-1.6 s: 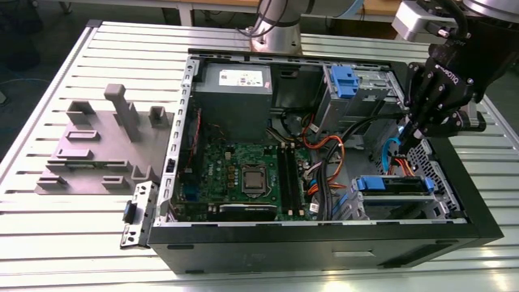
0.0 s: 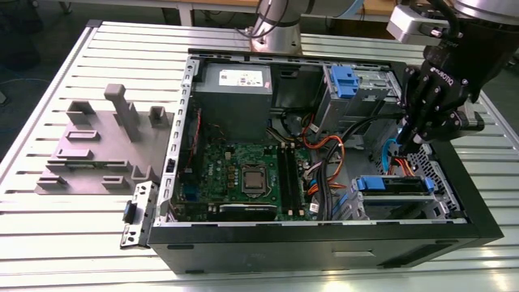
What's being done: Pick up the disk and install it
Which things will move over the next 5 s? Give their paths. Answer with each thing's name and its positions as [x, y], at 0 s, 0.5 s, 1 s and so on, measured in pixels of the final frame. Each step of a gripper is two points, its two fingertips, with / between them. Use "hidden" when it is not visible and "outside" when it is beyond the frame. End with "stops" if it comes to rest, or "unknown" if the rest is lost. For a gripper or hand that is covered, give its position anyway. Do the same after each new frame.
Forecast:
gripper: [404, 143]/[409, 151] [402, 143]/[407, 150] [399, 145]/[404, 152] [398, 148]/[402, 153] [399, 151]/[401, 154] [396, 155]/[398, 158] [397, 158]/[398, 161] [395, 156]/[397, 160] [397, 161]/[398, 164] [398, 166]/[400, 170] [399, 168]/[400, 172]

